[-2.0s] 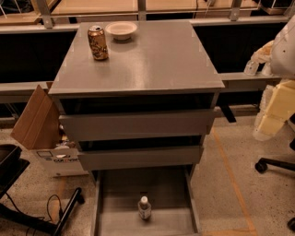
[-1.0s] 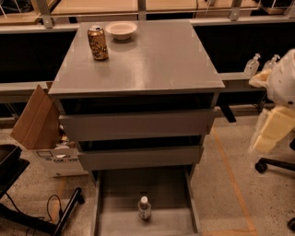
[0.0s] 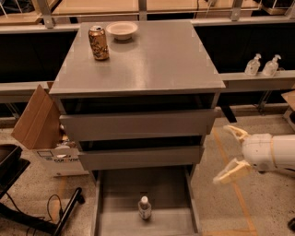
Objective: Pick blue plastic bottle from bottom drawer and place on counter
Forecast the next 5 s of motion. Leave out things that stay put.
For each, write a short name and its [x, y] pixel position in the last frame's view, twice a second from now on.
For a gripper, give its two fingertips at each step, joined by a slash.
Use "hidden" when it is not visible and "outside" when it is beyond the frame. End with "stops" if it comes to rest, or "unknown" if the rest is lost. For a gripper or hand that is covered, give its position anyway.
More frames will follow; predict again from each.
gripper: [215, 181]/[224, 127] [213, 186]/[220, 130] [199, 189]/[205, 136] [181, 197]/[185, 146] [170, 210]/[172, 162] [168, 212]/[169, 164] [160, 219]/[160, 172] [155, 224]/[153, 178] [153, 225]/[149, 183] [154, 223]/[151, 183] [149, 223]/[147, 188]

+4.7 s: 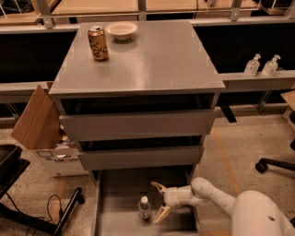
clear plastic bottle with blue label: [145, 208] [145, 208] [144, 208] [143, 207] [150, 201] [160, 190] [168, 175] [176, 145] [181, 120] [188, 97] [195, 65]
gripper: [153, 223]/[151, 183] [147, 223]/[145, 190] [142, 220]/[141, 194] [138, 215]/[139, 196] [144, 207]/[146, 191] [154, 195]/[158, 179] [163, 180]/[167, 163] [168, 149]/[173, 132] [173, 124]/[178, 107] [179, 100]/[185, 84] [186, 66]/[192, 54]

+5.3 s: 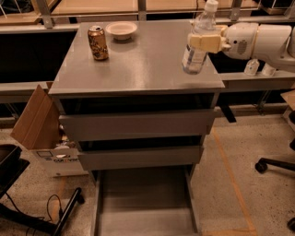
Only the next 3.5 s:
clear plastic bottle with blue label: [199, 40] [187, 31] [173, 31] [165, 38] [165, 38] [164, 38] [163, 39] [161, 39]
gripper: [189, 41]/[195, 30] [177, 30]/[182, 21] [163, 30]/[169, 21] [155, 37]/[161, 28] [155, 38]/[161, 29] [154, 38]/[160, 29] [152, 40]/[158, 30] [149, 46]/[157, 30]

